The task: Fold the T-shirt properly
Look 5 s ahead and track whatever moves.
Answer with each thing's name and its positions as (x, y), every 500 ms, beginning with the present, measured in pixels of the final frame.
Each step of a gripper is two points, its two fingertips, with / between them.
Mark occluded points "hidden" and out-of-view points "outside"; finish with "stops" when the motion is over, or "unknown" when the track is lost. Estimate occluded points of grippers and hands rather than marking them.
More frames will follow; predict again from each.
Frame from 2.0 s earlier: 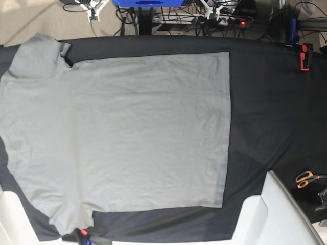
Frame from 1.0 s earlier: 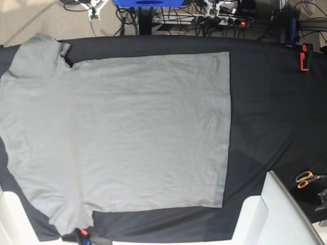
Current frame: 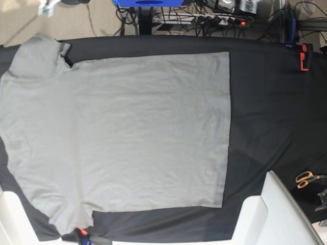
robot's left gripper: (239, 9)/(239, 9) (241, 58)/(241, 58) (252, 61)/(251, 61) (260, 63)/(258, 63) (258, 58)/(257, 58) (256, 67)/(254, 67) (244, 52)/(233, 55) (222, 61)/(211, 62) (214, 62)/(214, 62) (211, 67)/(211, 67) (210, 81)/(209, 81)
robot's right gripper: outside (35, 58)/(33, 57) (9, 65)/outside (18, 70)/(7, 60) (20, 71)/(10, 61) (25, 67)/(22, 64) (26, 64)/(25, 64) (26, 64)/(25, 64) (27, 65)/(26, 65) (23, 75)/(22, 75) (16, 86)/(15, 86)

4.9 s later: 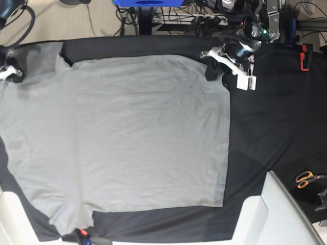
grey T-shirt: (112, 134) (112, 144) (112, 152) (113, 154) (113, 156) (114, 158) (115, 159) stops
robot's left gripper: (210, 79)/(209, 79) (216, 99)/(215, 99) (216, 109)/(215, 109) (218, 120)/(217, 120) (217, 125)/(217, 125) (218, 137)/(218, 137) (216, 140)/(216, 140) (217, 142)/(217, 142) (227, 155)/(215, 158) (245, 142)/(230, 142) (233, 100)/(230, 100)
robot's right gripper: (19, 83)/(18, 82) (13, 104)/(12, 104) (11, 119)/(10, 118) (22, 130)/(22, 130) (22, 142)/(22, 142) (29, 151)/(29, 151) (25, 160)/(24, 160) (28, 160)/(28, 159) (27, 170)/(18, 161) outside (3, 123)/(3, 108)

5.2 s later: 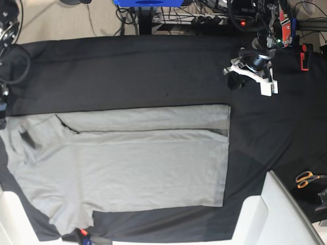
grey T-shirt: (116, 161) (116, 161) (116, 161) (116, 161) (116, 161) (116, 161) (115, 159) (117, 144) (121, 134) (127, 123) (132, 115)
robot's left gripper: (235, 89)/(232, 90) (235, 88)/(232, 89) (240, 91)/(234, 95) (234, 101)/(222, 111) (226, 114)/(215, 124) (218, 116)/(216, 119) (214, 113)/(214, 114) (224, 97)/(223, 97) (232, 83)/(232, 83) (245, 76)/(244, 76) (250, 73)/(249, 73)
robot's right gripper: outside/(1, 110) (8, 136)/(7, 121) (11, 127)/(11, 127) (11, 127)/(11, 126) (10, 127)/(10, 126) (10, 127)/(10, 126) (9, 125)/(9, 125) (6, 109)/(6, 109) (13, 95)/(13, 94) (23, 77)/(23, 77) (19, 70)/(18, 70)

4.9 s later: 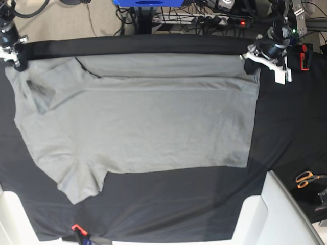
grey T-shirt: (131, 116) (135, 113) (136, 111) (136, 109) (138, 108) stops
robot's left gripper: (249, 72)/(249, 72) (253, 74)/(253, 74) (255, 69)/(254, 69) (255, 65)/(254, 65) (265, 61)/(262, 62) (303, 71)/(297, 73) (291, 104)/(284, 104) (298, 95)/(291, 96) (297, 93)/(290, 94) (293, 93)/(286, 93) (293, 93)/(286, 94)
robot's right gripper: (18, 72)/(18, 71) (25, 63)/(25, 63) (25, 61)/(25, 61) (25, 61)/(25, 60) (27, 60)/(24, 50) outside (15, 144)/(4, 135) (40, 145)/(28, 138) (36, 140)/(35, 139) (28, 138)/(28, 138) (35, 139)/(34, 139)

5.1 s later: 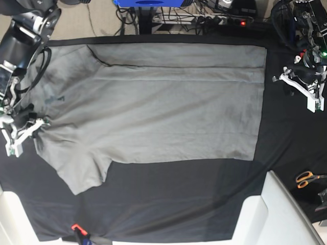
robot's left gripper: (293, 93)/(286, 94) (293, 93)/(286, 94) (293, 93)/(286, 94) (293, 93)/(286, 94) (294, 91)/(287, 92) (294, 93)/(287, 94) (294, 93)/(287, 94) (290, 115)/(284, 117) (270, 131)/(262, 136) (269, 126)/(259, 131) (258, 128)/(248, 133)
robot's right gripper: (35, 138)/(34, 138) (37, 126)/(37, 126) (41, 109)/(40, 109) (49, 107)/(30, 108) (52, 159)/(35, 154) (54, 158)/(39, 150) (61, 157)/(54, 153) (58, 153)/(57, 153) stops

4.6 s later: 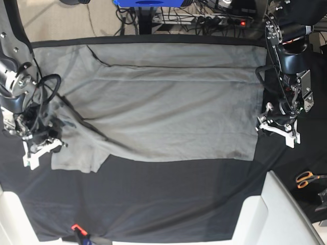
robot's left gripper: (268, 125)/(259, 130) (257, 129)/(248, 133) (252, 129)/(251, 129) (253, 117)/(252, 117) (253, 115)/(252, 115) (280, 137)/(259, 143) (267, 141)/(248, 149) (257, 144)/(241, 149) (244, 147)/(244, 147) (248, 154)/(247, 154) (256, 167)/(255, 167)
robot's right gripper: (58, 152)/(57, 152) (58, 152)/(57, 152) (58, 152)/(57, 152) (58, 152)/(57, 152) (58, 152)/(57, 152) (58, 152)/(57, 152) (58, 152)/(57, 152) (58, 152)/(57, 152) (58, 152)/(57, 151) (55, 156)/(55, 156) (53, 167)/(52, 167)

